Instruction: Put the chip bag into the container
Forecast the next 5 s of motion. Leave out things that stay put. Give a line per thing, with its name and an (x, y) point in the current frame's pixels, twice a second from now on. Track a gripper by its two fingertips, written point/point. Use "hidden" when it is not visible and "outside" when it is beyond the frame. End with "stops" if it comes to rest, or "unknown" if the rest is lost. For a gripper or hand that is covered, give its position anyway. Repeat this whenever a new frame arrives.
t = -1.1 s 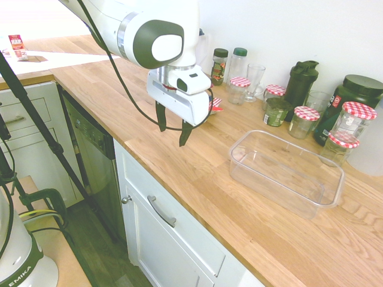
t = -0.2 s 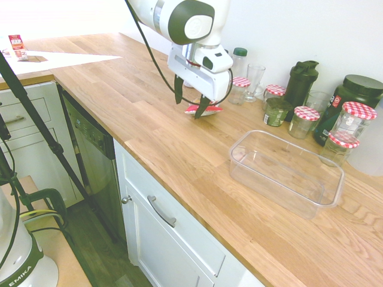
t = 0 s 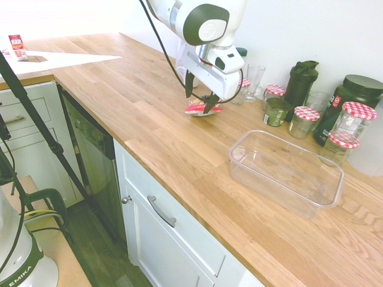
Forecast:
red and white chip bag: (203, 106) (203, 106) (202, 107) (201, 107) (201, 107) (207, 101) (218, 92) (239, 103) (267, 119) (289, 136) (297, 157)
gripper: (206, 112)/(190, 97) (212, 114)/(198, 98) (215, 113)/(202, 97) (219, 122)/(210, 108) (214, 115)/(210, 109) (212, 103)/(212, 103) (221, 72)/(221, 72) (246, 84)/(246, 84) (280, 100)/(280, 100) (306, 118)/(306, 118) (312, 139)/(312, 139)

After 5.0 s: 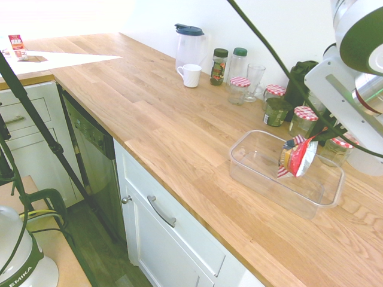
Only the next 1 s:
red and white chip bag: (297, 157) (283, 165) (287, 169)
gripper: (312, 139)/(312, 139) (304, 159)/(304, 159) (306, 172)/(303, 169)

